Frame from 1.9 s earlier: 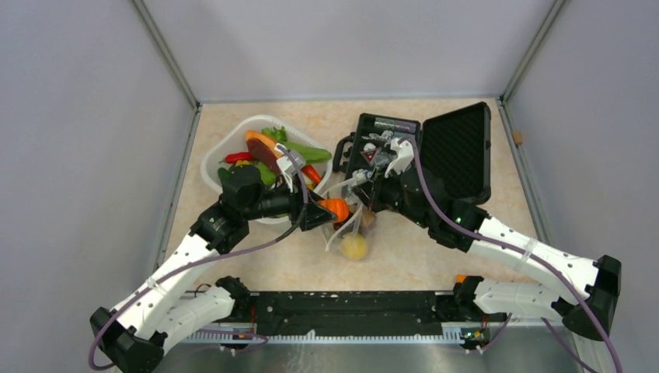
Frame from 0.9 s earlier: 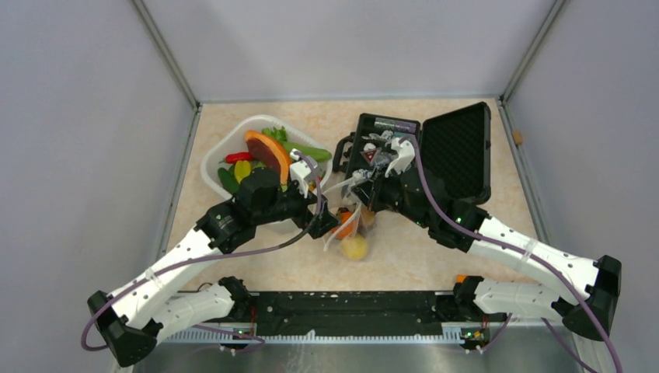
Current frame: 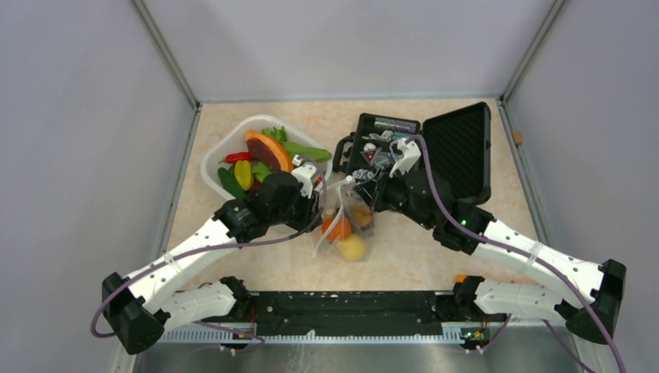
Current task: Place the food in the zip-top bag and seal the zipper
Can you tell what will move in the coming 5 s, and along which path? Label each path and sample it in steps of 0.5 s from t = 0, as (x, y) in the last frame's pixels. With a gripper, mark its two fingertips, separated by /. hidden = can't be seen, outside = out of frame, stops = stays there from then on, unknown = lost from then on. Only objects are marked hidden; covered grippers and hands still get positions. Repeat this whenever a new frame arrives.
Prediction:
round orange fruit: (337, 228) (339, 228) (336, 233) (334, 238) (333, 240) (334, 240) (335, 241) stops
yellow lemon: (351, 247) (349, 247) (331, 252) (324, 255) stops
dark purple grapes: hidden (341, 212) (334, 216) (330, 220) stops
yellow-brown potato: (361, 215) (360, 220) (352, 224) (351, 229) stops
robot's left gripper: (315, 217)/(322, 221) (321, 214)/(321, 214) stops
robot's right gripper: (355, 186)/(355, 186) (359, 193)/(374, 189) (353, 197)/(371, 193) (354, 198)/(368, 196) (367, 200)/(389, 199) (362, 211)/(368, 211) (356, 214)/(367, 214) (358, 216)/(361, 216) (356, 217)/(363, 216) (358, 218)/(358, 218) (373, 205)/(373, 205)

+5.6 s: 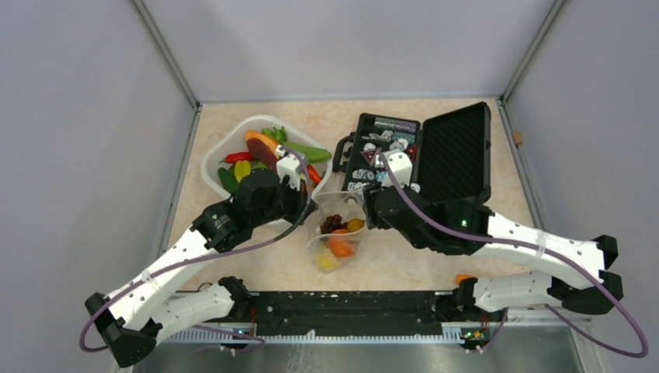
robot's left gripper: (318, 205)/(318, 205) (317, 204)/(317, 204) (317, 204)/(317, 204) (316, 202)/(318, 203) (297, 188)/(324, 199) (261, 178)/(294, 181) (228, 178)/(259, 170) (226, 172)/(252, 163) (233, 172)/(253, 165) (235, 172)/(247, 168) (233, 167)/(246, 162)
robot's right gripper: (365, 204)/(383, 198) (358, 205)/(373, 202) (357, 214)/(362, 213) (360, 208)/(360, 208) (357, 206)/(357, 206) stops

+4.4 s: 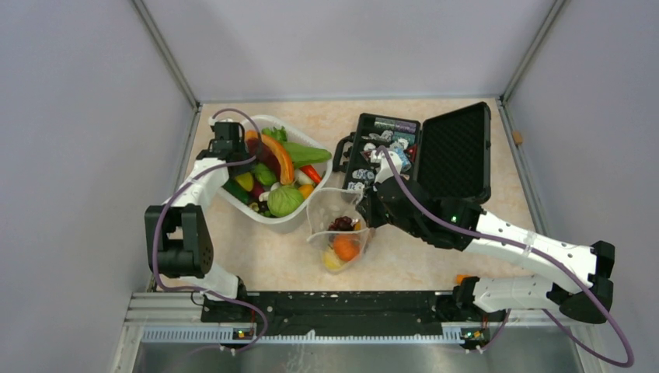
yellow starfruit: (243, 177) (246, 176) (252, 172) (270, 168) (294, 185) (312, 201) (323, 207) (332, 213) (327, 226) stops
robot's left gripper: (235, 172)/(247, 168) (233, 169)/(245, 164) (240, 166)/(252, 161) (262, 158)/(272, 157) (286, 174)/(292, 180) (319, 198)/(324, 207) (334, 205)/(341, 214) (326, 201)/(336, 212) (322, 198)/(335, 213) (290, 170)/(316, 186) (251, 168)/(285, 169)

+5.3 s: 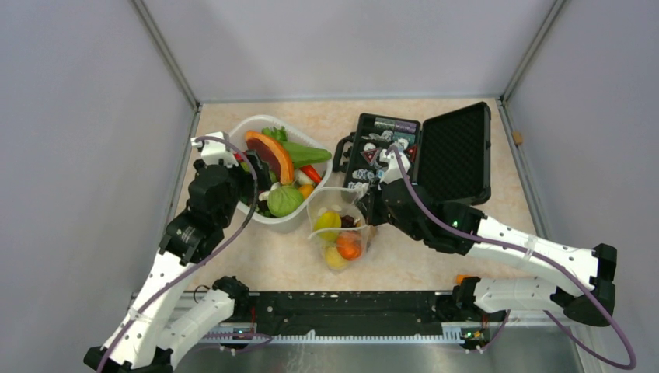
robot's left gripper: (235, 169)/(268, 163) (233, 174)/(263, 164) (231, 180)/(258, 166) (233, 189)/(260, 174) (229, 179)/(253, 164) (228, 174)/(242, 153) (226, 169)/(233, 150) (231, 163)/(235, 151) (229, 155)/(231, 150) (209, 159)/(213, 153) (220, 144)/(225, 139)

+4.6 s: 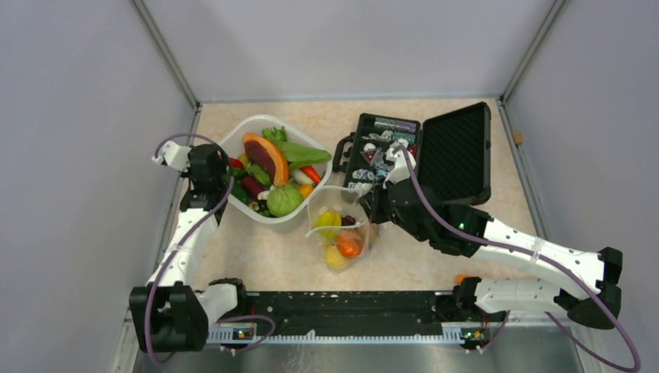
red chili pepper: (236, 163) (248, 146) (280, 166) (305, 182) (328, 198) (339, 212) (343, 221) stops
orange and dark red papaya slice: (266, 159) (266, 159) (265, 157) (265, 156) (266, 156) (266, 156) (266, 156) (266, 156) (263, 156) (255, 170) (252, 171)
robot's left gripper: (208, 160)/(212, 154) (226, 141)/(231, 137) (263, 150)/(267, 150) (297, 175)/(299, 176) (317, 183)/(321, 185) (328, 196)/(338, 200) (308, 177)/(330, 188) (258, 177)/(290, 175) (257, 176)/(287, 173) (245, 173)/(274, 168) (207, 176)/(232, 166)

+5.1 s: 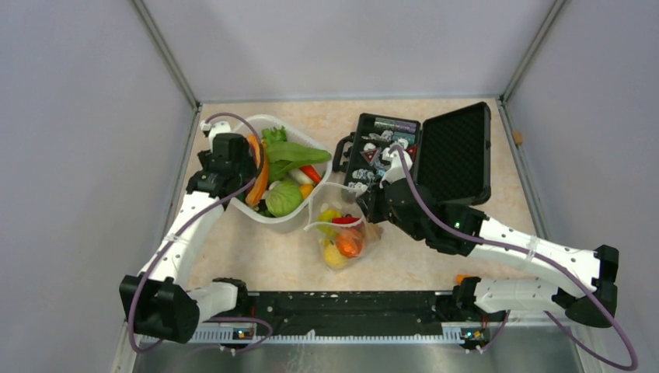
long green gourd: (299, 154) (299, 154) (299, 153) (299, 150) (299, 155) (299, 156) (297, 155) (274, 153) (250, 151) (252, 153) (289, 160)
robot's left gripper: (223, 174)/(248, 166) (291, 165)/(307, 168) (307, 170)/(325, 174) (283, 156)/(306, 156) (275, 146)/(301, 145) (289, 139)/(313, 156) (297, 146)/(311, 169) (302, 148)/(307, 157) (274, 126)/(285, 132) (258, 148)/(275, 157) (248, 143)/(277, 155)
robot's right gripper: (357, 198)/(357, 198) (358, 197)/(358, 197) (355, 199)/(355, 199) (355, 199)/(355, 199) (356, 198)/(356, 198) (358, 197)/(358, 197) (360, 195)/(360, 195) (356, 196)/(365, 194) (352, 198)/(361, 196) (346, 195)/(363, 191) (336, 180)/(354, 179)

